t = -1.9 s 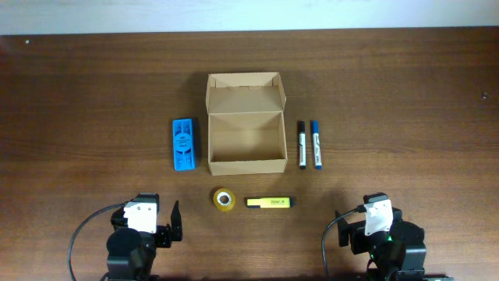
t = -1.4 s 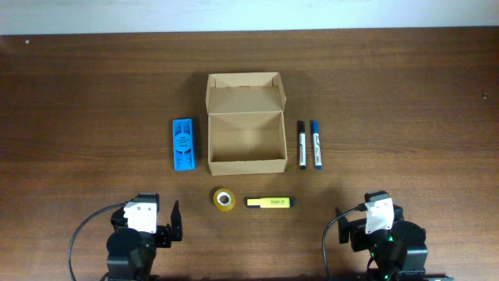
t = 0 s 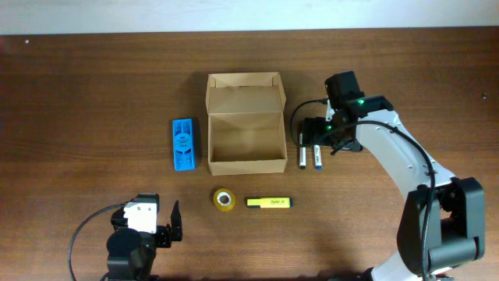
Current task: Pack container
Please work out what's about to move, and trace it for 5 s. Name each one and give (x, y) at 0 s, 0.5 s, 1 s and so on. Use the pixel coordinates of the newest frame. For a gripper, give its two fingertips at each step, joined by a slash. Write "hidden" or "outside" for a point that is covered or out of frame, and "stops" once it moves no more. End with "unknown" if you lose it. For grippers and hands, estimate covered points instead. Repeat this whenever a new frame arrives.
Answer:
blue-capped marker: (316, 144) (316, 144) (312, 131) (309, 118) (306, 105) (287, 122) (268, 138) (257, 148) stops
robot's right gripper: (305, 139)/(340, 143) (311, 146)/(346, 150) (317, 154)/(338, 156) (325, 156)/(329, 157) (301, 118)/(306, 117) (249, 137)/(252, 132) (245, 132)/(256, 118) (307, 116)/(347, 115) (303, 141)/(336, 145) (300, 148)/(323, 151) (301, 151)/(320, 154)

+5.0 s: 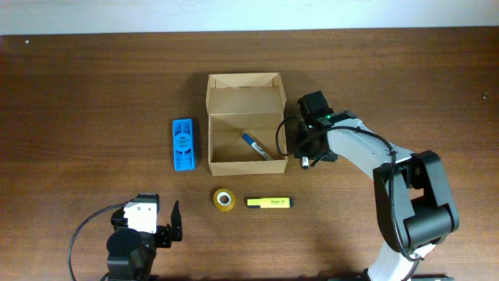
black-capped marker: (303, 144) (308, 140) (313, 136) (274, 122) (245, 134) (240, 148) (240, 150) (243, 147) stops
robot's right gripper: (301, 151)/(320, 154) (309, 152)/(312, 153) (313, 141)/(316, 142) (266, 132)/(268, 129) (253, 143)/(256, 139) (246, 147)/(259, 129) (266, 163)/(285, 127) (283, 220)/(294, 182) (277, 224)/(287, 192) (269, 220)/(276, 193) (266, 212)/(268, 204)

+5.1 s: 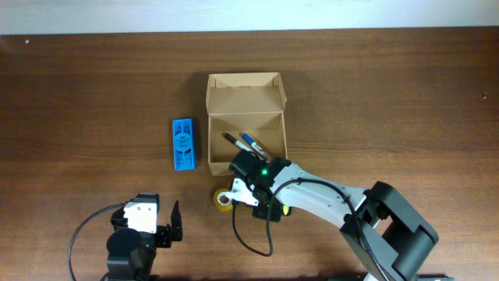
yellow highlighter: (270, 203) (259, 183) (252, 169) (247, 159) (243, 149) stops
robot's left gripper: (136, 203)/(177, 204) (136, 203)/(177, 204) (136, 203)/(177, 204) (136, 203)/(177, 204) (136, 203)/(177, 204) (136, 203)/(177, 204) (136, 203)/(177, 204) (136, 203)/(177, 204) (137, 184)/(180, 189) (146, 124)/(186, 127) (158, 118)/(194, 114)
robot's right gripper: (267, 210)/(267, 206) (260, 205)/(261, 201) (237, 126)/(238, 123) (245, 139)/(246, 135) (238, 152)/(253, 119) (296, 146)/(331, 109) (346, 214)/(390, 189) stops

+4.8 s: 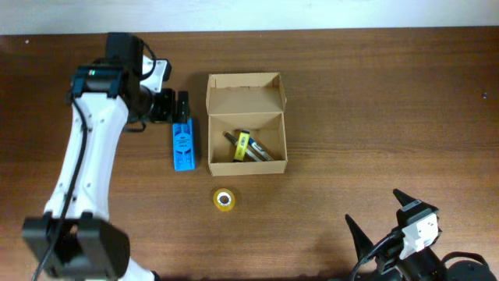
blue rectangular eraser: (183, 144) (183, 144) (183, 144) (183, 144) (181, 141) (186, 102) (234, 123) (252, 135) (250, 139) (246, 141) (242, 143)
robot's left gripper: (152, 116)/(190, 115) (163, 135)/(198, 125) (165, 147)/(200, 141) (171, 152)/(195, 148) (175, 148)/(192, 144) (180, 109)/(200, 105) (243, 131)/(257, 118) (249, 142)/(256, 125) (249, 148)/(257, 126) (241, 149)/(262, 118) (234, 183)/(274, 175)

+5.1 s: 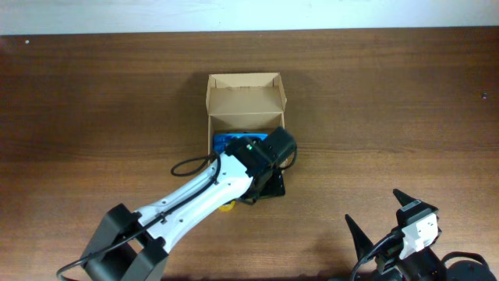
robot's left gripper: (232, 195)/(271, 189) (229, 201)/(266, 210) (225, 197)/(257, 211) (227, 196)/(257, 210) (229, 200)/(260, 217) (223, 208)/(253, 227) (222, 200)/(249, 216) (232, 202)/(247, 211) (245, 205)/(249, 207) (272, 179)/(277, 180) (253, 128)/(257, 128)

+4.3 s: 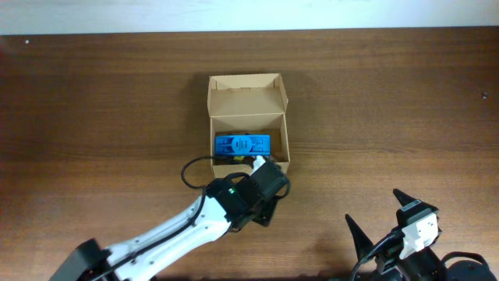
robot's left gripper: (257, 203)/(261, 205) (266, 127)/(270, 128) (250, 140)/(261, 139) (247, 135)/(272, 134) (237, 110)/(279, 107) (236, 109)/(279, 107) (195, 96)/(233, 83) (170, 84)/(172, 83) (194, 101)/(194, 101) (209, 116)/(209, 116) (216, 107)/(216, 107)
robot's right gripper: (347, 215)/(391, 191) (347, 215)/(391, 191) (347, 215)/(391, 191) (347, 215)/(391, 191) (347, 215)/(391, 191) (349, 211)/(395, 188) (352, 138)/(406, 130) (318, 83)/(342, 79) (332, 102)/(332, 102) (300, 112)/(300, 112) (275, 93)/(275, 93)

